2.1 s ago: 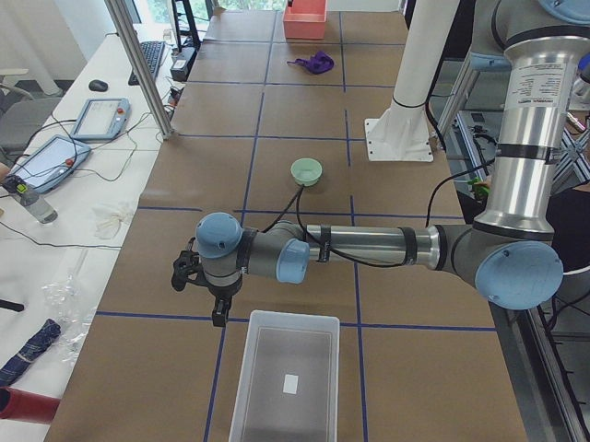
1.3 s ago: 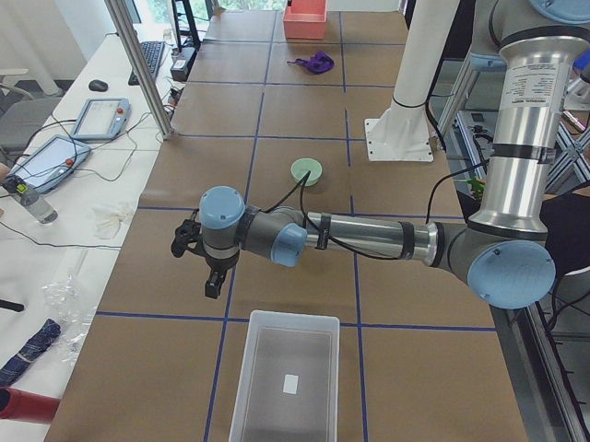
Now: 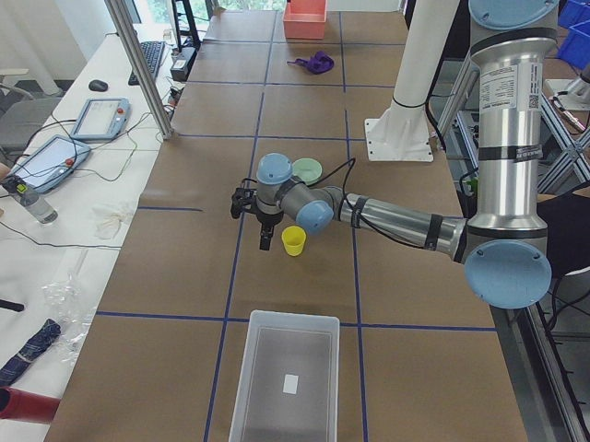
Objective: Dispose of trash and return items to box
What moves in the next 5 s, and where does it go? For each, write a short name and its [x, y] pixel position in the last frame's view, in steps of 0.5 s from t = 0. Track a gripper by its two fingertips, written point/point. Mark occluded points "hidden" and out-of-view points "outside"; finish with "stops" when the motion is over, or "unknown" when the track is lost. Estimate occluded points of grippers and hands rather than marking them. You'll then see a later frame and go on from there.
yellow cup: [293, 240] [293, 240] [293, 240] [292, 239] [291, 237] [289, 228] [284, 218] [276, 214] [262, 224] [250, 246] [239, 273]
robot's left gripper: [264, 249]/[269, 224] [286, 253]/[288, 229] [291, 255]/[293, 232] [290, 260]/[291, 240] [289, 250]/[289, 248] [291, 236]/[291, 235] [289, 221]/[289, 220] [277, 218]/[277, 218] [259, 228]/[259, 227] [246, 252]/[246, 252] [234, 279]/[234, 278]
robot's right gripper: [289, 4]/outside [287, 4]/outside [286, 8]/[287, 2] [286, 11]/[287, 5] [284, 11]/[286, 5] [284, 12]/[286, 6] [286, 25]/[288, 18] [292, 41]/[294, 34] [296, 55]/[298, 48] [301, 65]/[302, 57] [304, 68]/[305, 59]

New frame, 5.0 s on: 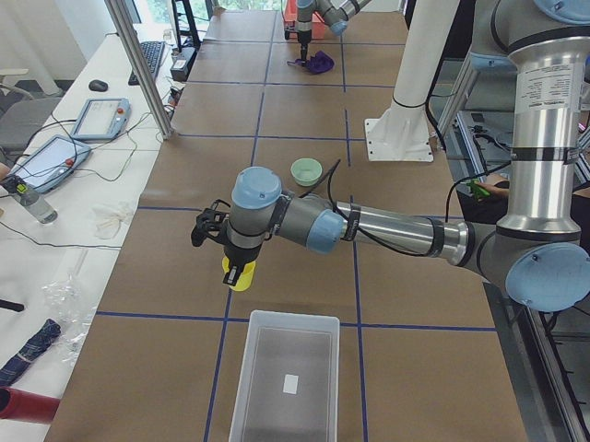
yellow cup: [239, 273] [238, 294] [237, 316] [252, 331] [269, 340] [284, 343] [292, 345] stops
purple cloth: [314, 63] [312, 61] [310, 60] [305, 49] [300, 35] [296, 24] [294, 18] [294, 16] [294, 14] stops
robot's left gripper: [234, 279]/[234, 278] [231, 309]/[231, 308] [232, 327]/[232, 326] [249, 341]/[249, 340] [272, 350]/[272, 349] [286, 352]/[286, 351] [290, 351]/[290, 350] [287, 359]/[291, 345] [281, 357]/[289, 331] [280, 339]/[290, 313] [251, 308]/[262, 276]
robot's right gripper: [304, 68]/[305, 59] [305, 68]/[305, 65] [301, 58]/[301, 57] [299, 35]/[299, 34] [295, 13]/[295, 13] outside outside outside outside outside outside

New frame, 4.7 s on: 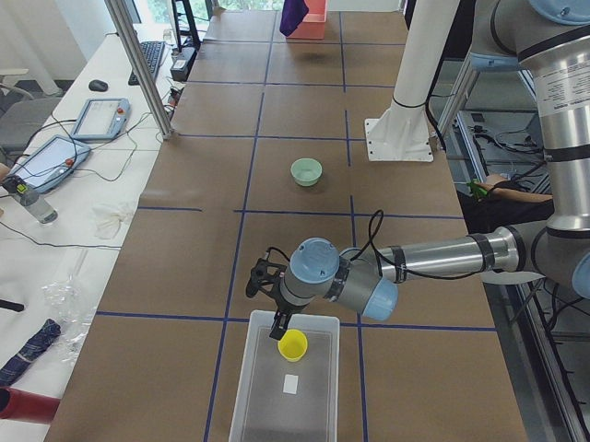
light green bowl: [306, 171] hidden hidden hidden [306, 171] [306, 171] [306, 171] [306, 171] [306, 171] [307, 161] [308, 146]
purple cloth: [293, 13] [293, 9] [292, 5] [294, 3] [297, 4] [303, 9] [308, 15] stops
robot's left gripper: [274, 330]/[285, 299] [235, 286]/[245, 255] [237, 229]/[243, 203] [260, 191]/[262, 168] [270, 183]/[271, 161] [278, 182]/[279, 161] [289, 182]/[289, 161] [300, 186]/[300, 166] [306, 189]/[305, 172] [307, 181]/[307, 179] [309, 162]/[309, 161]

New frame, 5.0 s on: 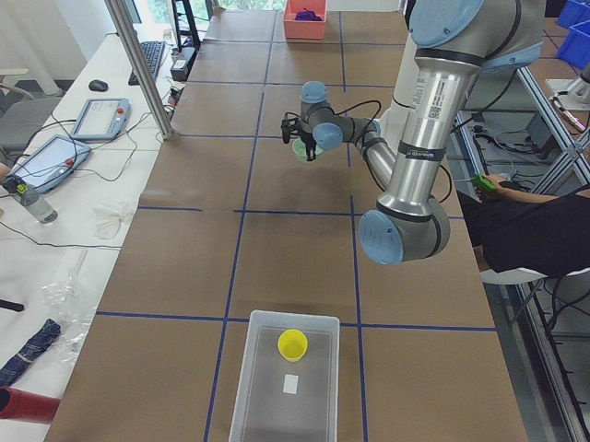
light green bowl: [308, 146] [293, 132] [276, 135] [257, 180] [238, 236] [240, 287] [260, 334] [280, 381] [282, 400] [280, 411] [278, 415]
robot's left gripper: [309, 162]/[309, 161] [295, 146]/[295, 145] [276, 147]/[276, 146] [258, 169]/[258, 169] [230, 232]/[231, 231] [231, 328]/[231, 327] [255, 387]/[255, 385] [277, 411]/[278, 410] [275, 424]/[275, 423] [270, 435]/[277, 407] [231, 391]/[250, 355]
robot's right gripper: outside [289, 4]/outside [288, 8]/[288, 1] stops

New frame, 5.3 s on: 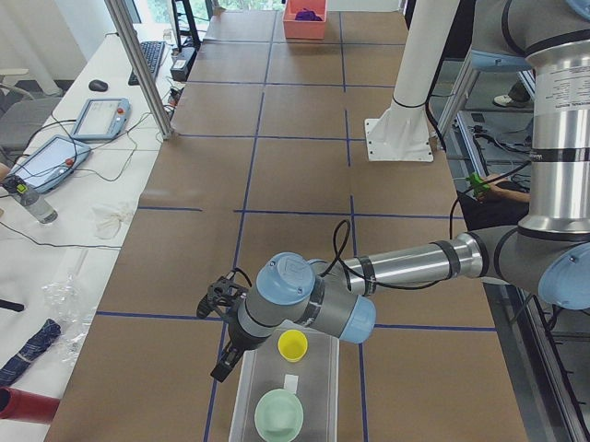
robot's left gripper: [219, 373]/[240, 339] [217, 347]/[237, 314] [238, 334]/[253, 301] [248, 319]/[260, 286] [248, 311]/[259, 280] [247, 311]/[258, 280] [247, 311]/[258, 280] [253, 321]/[262, 289] [255, 326]/[263, 293] stops

